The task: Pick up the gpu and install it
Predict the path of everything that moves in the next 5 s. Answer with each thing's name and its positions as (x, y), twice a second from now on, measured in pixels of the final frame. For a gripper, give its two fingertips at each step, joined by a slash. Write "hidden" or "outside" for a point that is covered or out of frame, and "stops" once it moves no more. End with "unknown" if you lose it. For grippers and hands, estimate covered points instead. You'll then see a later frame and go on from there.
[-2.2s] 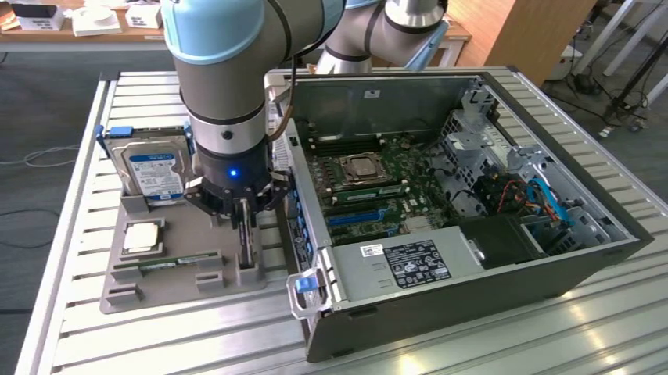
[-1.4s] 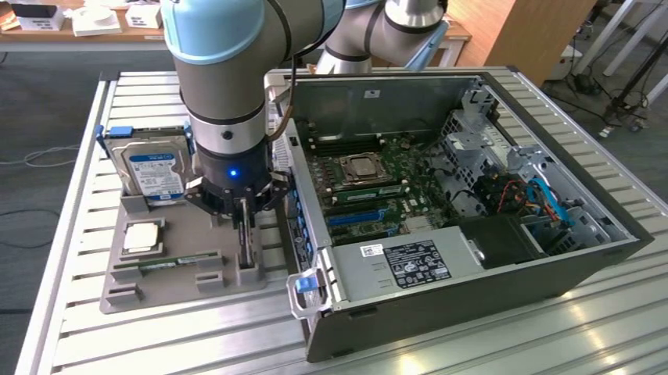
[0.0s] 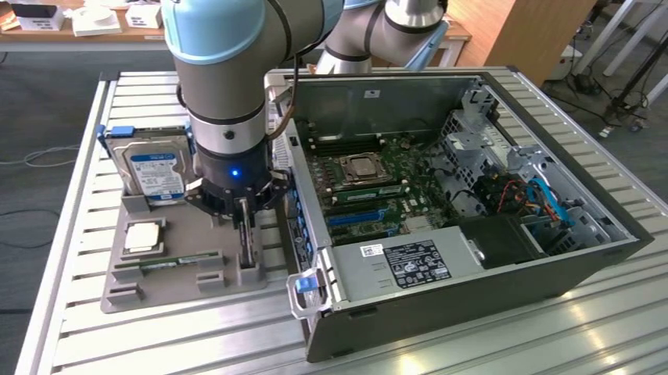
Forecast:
graphics card: (245, 224) (245, 224) (245, 222) (245, 220) (244, 214) (243, 206) (242, 197) (240, 187) (239, 177) (238, 168) (237, 160)
gripper: (251, 221)/(239, 222) (250, 221)/(239, 222) (251, 221)/(239, 222) (250, 217)/(238, 218) (250, 212)/(237, 213) (249, 204)/(236, 205) (248, 193)/(235, 195) (247, 183)/(233, 184) (246, 174)/(232, 175) (245, 164)/(231, 166) (245, 157)/(230, 158)

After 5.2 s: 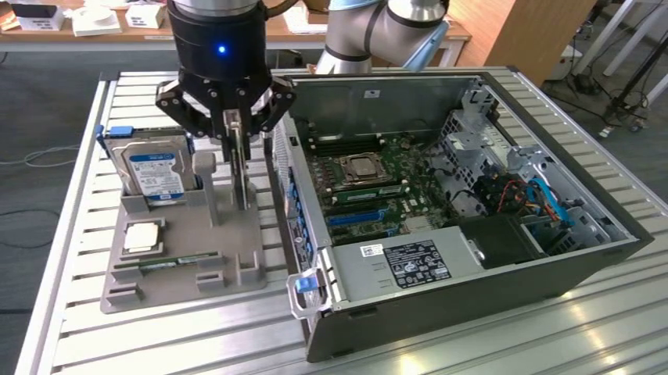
graphics card: (237, 156) (236, 149) (235, 143) (235, 135) (234, 127) (233, 119) (232, 111) (231, 103) (231, 96) (231, 95) (236, 94)
gripper: (244, 154)/(229, 156) (244, 147)/(229, 149) (243, 142)/(228, 143) (243, 134)/(227, 136) (242, 127)/(226, 128) (241, 119)/(225, 120) (241, 112)/(224, 113) (240, 105)/(223, 106) (239, 97)/(222, 98) stops

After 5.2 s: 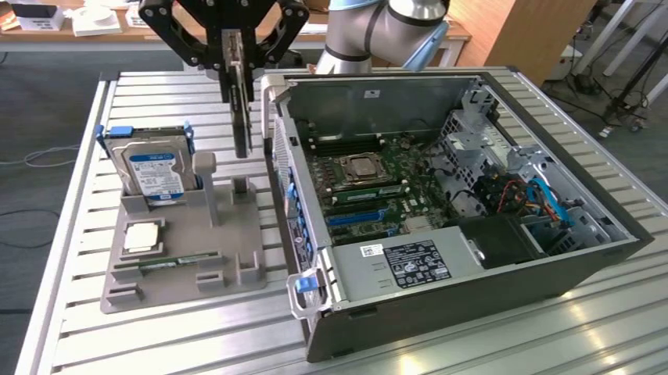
graphics card: (239, 94) (248, 94) (258, 94) (269, 94) (282, 93) (294, 93) (309, 94) (324, 94) (340, 93) (356, 93) (371, 93)
gripper: (246, 96)/(228, 97) (255, 96)/(237, 97) (264, 95)/(247, 96) (274, 95)/(257, 96) (286, 94)/(269, 95) (297, 94)/(281, 95) (310, 93)/(294, 94) (325, 93)/(309, 93) (342, 92)/(327, 93) (358, 91)/(343, 92) (373, 90)/(359, 91)

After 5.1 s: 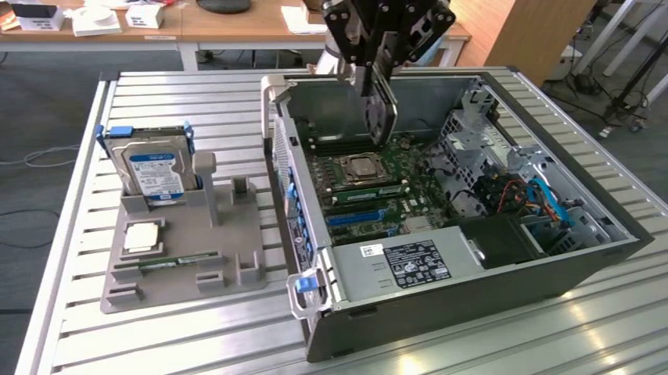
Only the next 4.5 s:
graphics card: (375, 93) (392, 92) (408, 91) (423, 90) (436, 90) stops
gripper: (376, 90)/(362, 91) (392, 90)/(379, 90) (408, 89)/(394, 90) (423, 88)/(410, 89) (437, 88)/(425, 88) stops

